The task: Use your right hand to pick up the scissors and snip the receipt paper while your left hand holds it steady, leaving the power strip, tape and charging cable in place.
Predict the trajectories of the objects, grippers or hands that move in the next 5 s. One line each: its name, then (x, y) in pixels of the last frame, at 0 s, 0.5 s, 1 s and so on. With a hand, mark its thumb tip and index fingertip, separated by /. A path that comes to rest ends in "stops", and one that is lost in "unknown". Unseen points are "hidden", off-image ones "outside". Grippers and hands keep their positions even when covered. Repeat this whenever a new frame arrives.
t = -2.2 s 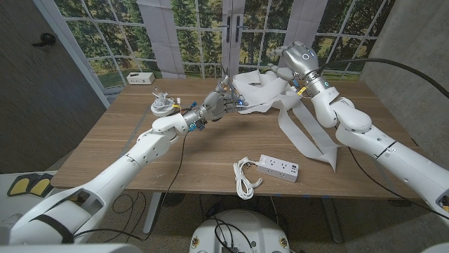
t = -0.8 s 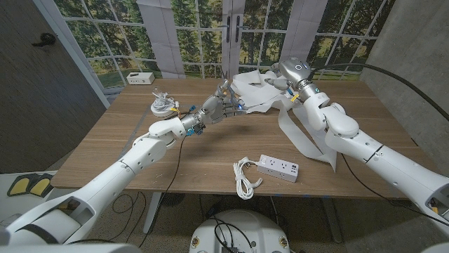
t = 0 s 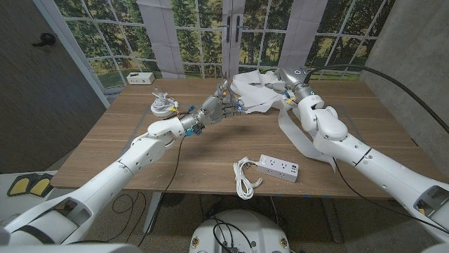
right robot hand: (265, 85)/(274, 73) (266, 90)/(276, 77) (267, 93)/(279, 81) (268, 95)/(279, 83) (268, 97)/(279, 86) (268, 98)/(279, 88) (267, 98)/(278, 90) (266, 99)/(277, 91) (265, 101)/(276, 94) stops

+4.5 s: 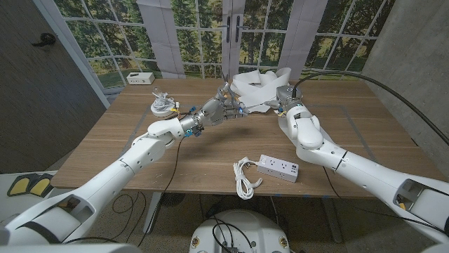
right robot hand: (265, 103)/(276, 96) (265, 104)/(276, 97) (267, 105)/(277, 97) (269, 105)/(277, 98) (272, 105)/(278, 99) (273, 105)/(278, 99) (274, 105)/(279, 100) (274, 104)/(279, 99) (275, 102)/(279, 97) (274, 97)/(278, 92) (272, 91)/(275, 87)

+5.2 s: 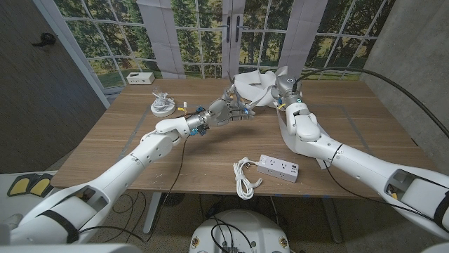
left robot hand: (234, 85)/(252, 112) (236, 86)/(254, 113) (239, 86)/(255, 114) (240, 86)/(257, 115) (241, 87)/(258, 115) stops
right robot hand: (271, 89)/(274, 85) (267, 86)/(271, 82) (262, 82)/(267, 78) (259, 78)/(263, 74) (256, 77)/(260, 73) (253, 75)/(257, 71) (253, 77)/(257, 72) stops

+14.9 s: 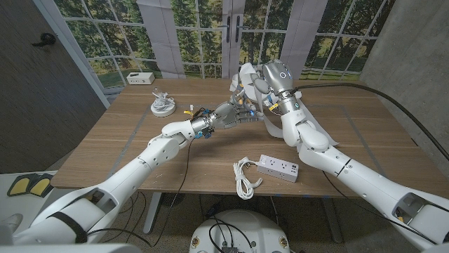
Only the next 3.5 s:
grey and orange scissors: (244, 93) (242, 93) (241, 92) (239, 91) (235, 91) (232, 90) (229, 91) (226, 93)
left robot hand: (245, 91)/(260, 114) (245, 91)/(260, 112) (245, 92)/(259, 111) (246, 93)/(259, 110) (241, 91)/(257, 108) (237, 90)/(255, 106) (234, 90)/(252, 108) (230, 91)/(249, 109)

